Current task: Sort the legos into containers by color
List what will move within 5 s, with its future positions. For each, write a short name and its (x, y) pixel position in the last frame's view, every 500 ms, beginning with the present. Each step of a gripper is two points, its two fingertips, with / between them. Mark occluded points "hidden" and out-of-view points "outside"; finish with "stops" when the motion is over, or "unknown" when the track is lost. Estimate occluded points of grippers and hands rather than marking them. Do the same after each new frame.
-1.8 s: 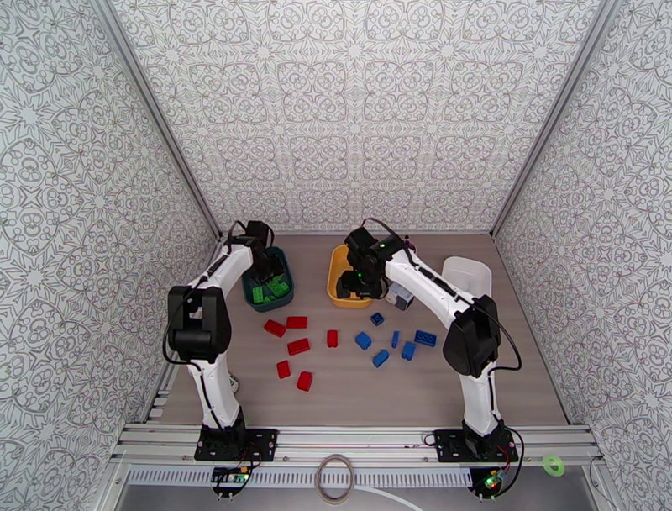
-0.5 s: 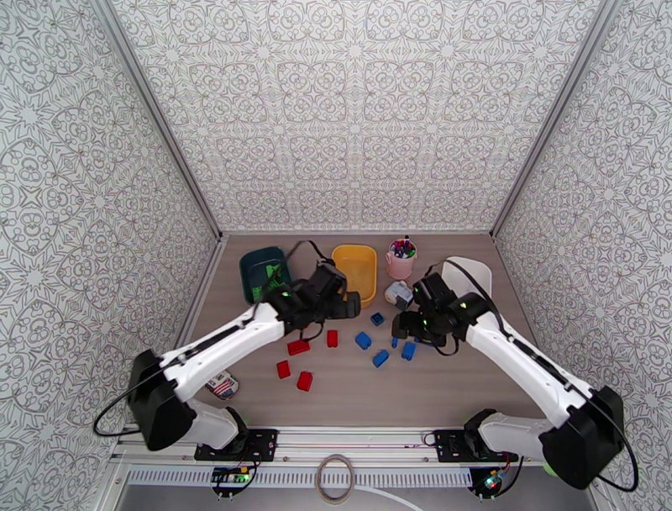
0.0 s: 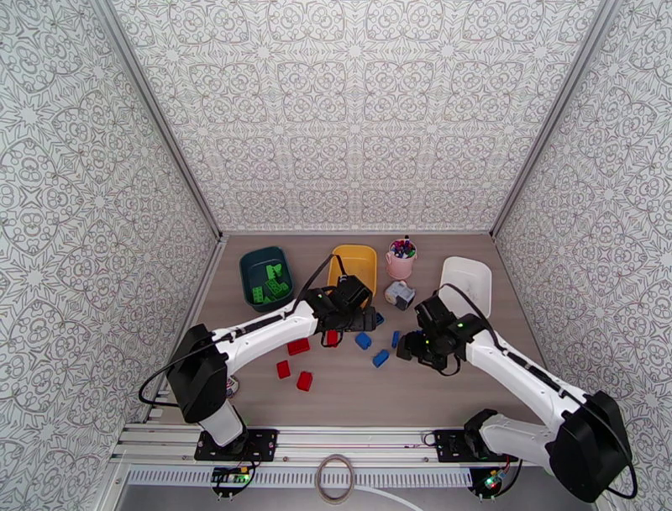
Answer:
blue lego brick: hidden (408, 350) (408, 350) (408, 350) (420, 330) (452, 296) (462, 301) (462, 301) hidden hidden (462, 301)
left gripper: (372, 311)/(371, 328) (365, 314)/(364, 332) (362, 309)/(361, 326) (370, 303)/(368, 320) (395, 296)/(391, 313) (435, 290)/(428, 307) (440, 293)/(432, 311) (389, 282)/(385, 300) (353, 292)/(353, 310) (344, 316)/(345, 334) (346, 316)/(346, 335)
right gripper: (401, 355)/(426, 362) (399, 345)/(422, 352) (397, 345)/(422, 352) (400, 344)/(419, 350) (414, 323)/(428, 328) (447, 285)/(463, 295) (455, 279)/(477, 296) (428, 287)/(449, 299) (401, 308)/(425, 314) (385, 330)/(408, 332) (387, 338)/(406, 340)

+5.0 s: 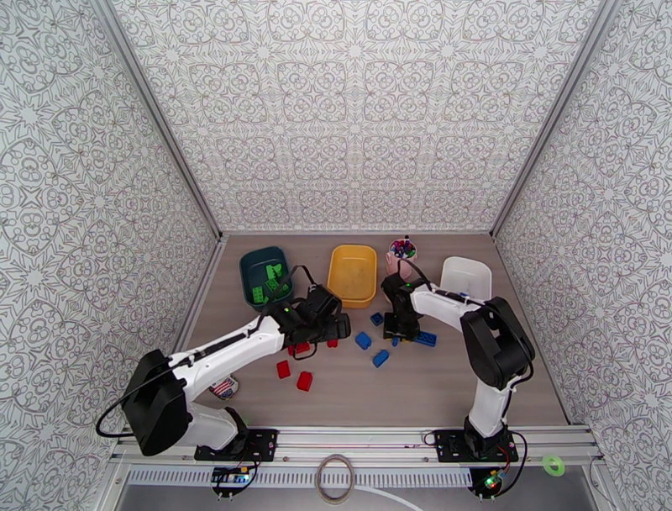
thin blue lego brick: (395, 339) (398, 338) (425, 314) (435, 306) (444, 297) (449, 292) hidden (449, 292) (449, 292) (449, 292) hidden
blue lego brick: (380, 357) (380, 357) (380, 357) (380, 357) (380, 357) (380, 357) (380, 357) (380, 357) (379, 357) (380, 358) (402, 341)
left gripper: (346, 316)/(346, 335) (362, 309)/(362, 327) (396, 290)/(392, 307) (408, 287)/(404, 304) (421, 283)/(416, 301) (419, 275)/(415, 293) (363, 286)/(363, 304) (339, 303)/(341, 321) (338, 301)/(339, 320) (338, 301)/(340, 320) (368, 300)/(366, 318)
right gripper: (387, 338)/(406, 340) (394, 335)/(403, 336) (421, 311)/(430, 315) (437, 297)/(450, 306) (453, 283)/(470, 296) (453, 274)/(475, 290) (388, 329)/(416, 332) (365, 368)/(394, 368) (363, 359)/(390, 358) (369, 356)/(387, 355) (395, 336)/(409, 339)

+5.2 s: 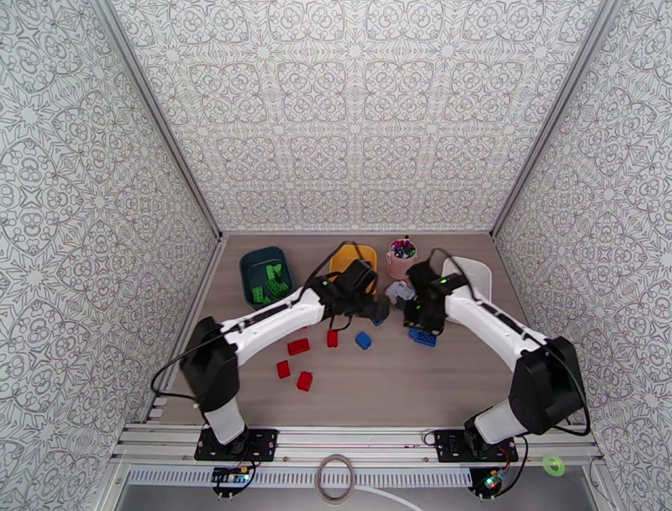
blue lego brick: (415, 331) (434, 310) (453, 289) (461, 281) stops
blue lego brick: (363, 340) (363, 340) (363, 340) hidden hidden (363, 340) (364, 340) (366, 338) (369, 334) (406, 317) (444, 300)
left gripper: (386, 300)/(382, 318) (387, 295)/(383, 313) (387, 290)/(384, 308) (363, 295)/(363, 312) (322, 306)/(326, 323) (302, 308)/(309, 324) (302, 310)/(308, 326) (307, 314)/(313, 330) (313, 319)/(318, 334) (357, 304)/(360, 320) (401, 289)/(401, 306)
right gripper: (408, 325)/(423, 329) (427, 303)/(445, 312) (446, 282)/(468, 295) (425, 297)/(448, 306) (376, 336)/(401, 336) (356, 352)/(381, 347) (357, 349)/(377, 344) (359, 342)/(375, 338) (361, 333)/(376, 330) (399, 314)/(414, 316) (437, 295)/(452, 301)

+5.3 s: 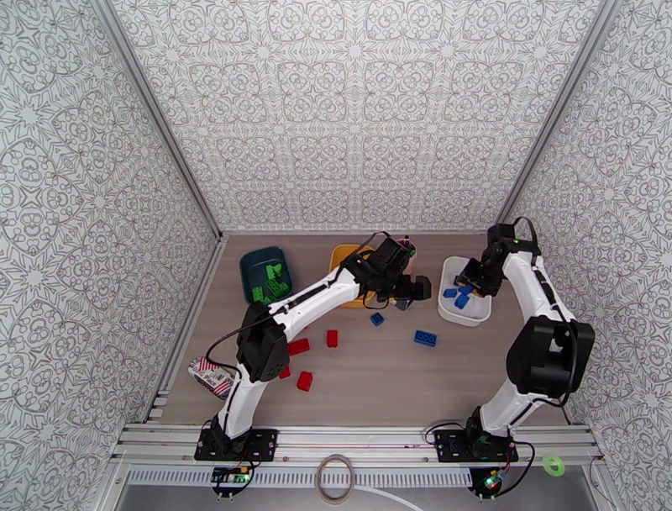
blue lego brick: (462, 301) (463, 300) hidden hidden hidden hidden hidden (449, 290) (449, 290) (449, 290) hidden
blue lego brick: (461, 281) (461, 281) hidden hidden (441, 273) (443, 273) hidden (443, 273) stops
blue lego brick: (466, 289) (449, 303) hidden hidden hidden hidden (453, 301) (453, 301) (453, 301) (453, 301) hidden
long blue lego brick: (425, 338) (425, 338) (425, 338) (425, 338) (425, 338) (426, 336) (426, 319) (455, 293) (474, 284) (471, 298) hidden
left gripper: (427, 280)/(426, 298) (404, 283)/(402, 301) (374, 284)/(375, 301) (353, 288)/(355, 305) (350, 290)/(352, 308) (351, 291)/(353, 309) (369, 292)/(370, 310) (412, 300)/(408, 316) (448, 307)/(439, 325) (416, 283)/(410, 302) (361, 284)/(360, 302)
right gripper: (460, 283)/(475, 292) (456, 282)/(482, 299) (429, 309)/(458, 323) (411, 330)/(443, 341) (411, 332)/(440, 342) (413, 331)/(440, 340) (415, 314)/(440, 323) (445, 285)/(467, 298) (463, 274)/(487, 291) (442, 274)/(467, 288) (404, 294)/(427, 299)

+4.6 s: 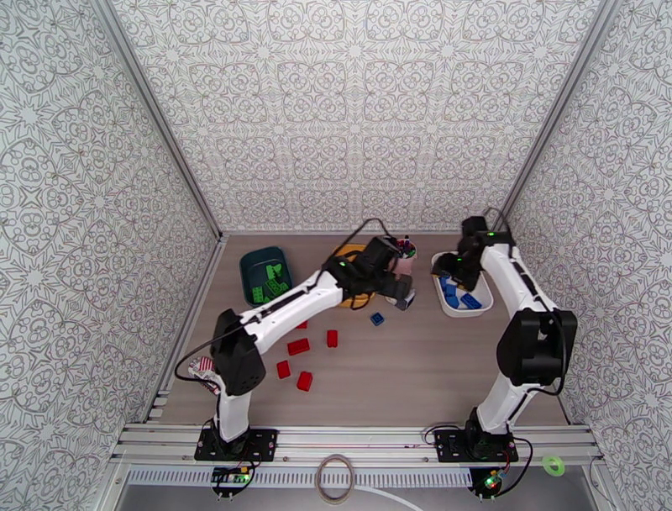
small square blue lego brick: (377, 319) (377, 319) (377, 319) (377, 319) hidden hidden hidden hidden (469, 288) hidden (469, 288)
left gripper: (410, 279)/(404, 298) (348, 285)/(349, 303) (314, 290)/(319, 308) (312, 295)/(317, 313) (324, 296)/(327, 314) (357, 289)/(358, 307) (373, 291)/(371, 310) (389, 293)/(384, 312) (387, 297)/(382, 315) (317, 303)/(320, 322) (290, 316)/(295, 333)
right gripper: (438, 273)/(463, 287) (396, 299)/(419, 302) (372, 316)/(392, 313) (370, 322)/(388, 319) (376, 319)/(389, 317) (391, 304)/(404, 305) (414, 293)/(430, 298) (437, 281)/(455, 292) (442, 277)/(463, 290) (376, 301)/(399, 303) (336, 331)/(359, 328)

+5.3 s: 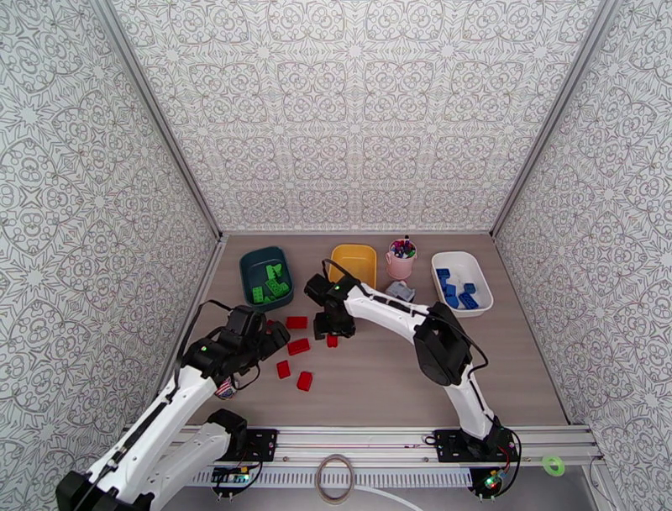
red lego brick: (332, 339) (333, 340) (341, 311) (350, 281) (357, 268) (359, 274) stops
red lego brick: (304, 381) (304, 381) (304, 381) (304, 381) (304, 381) (304, 381) (304, 381) (306, 381) (308, 382) (312, 376) (329, 339)
left gripper: (281, 324)/(288, 340) (277, 332)/(285, 348) (293, 312)/(299, 328) (308, 291)/(314, 308) (320, 281)/(324, 298) (325, 303)/(327, 322) (326, 349)/(326, 369) (318, 361)/(323, 374) (310, 374)/(320, 380) (306, 377)/(320, 377) (321, 338)/(336, 335)
right gripper: (320, 338)/(343, 335) (326, 341)/(340, 339) (334, 311)/(349, 310) (343, 281)/(357, 282) (349, 263)/(366, 265) (353, 273)/(373, 275) (357, 298)/(380, 299) (362, 317)/(385, 317) (367, 336)/(390, 336) (370, 350)/(393, 350) (369, 337)/(392, 341)

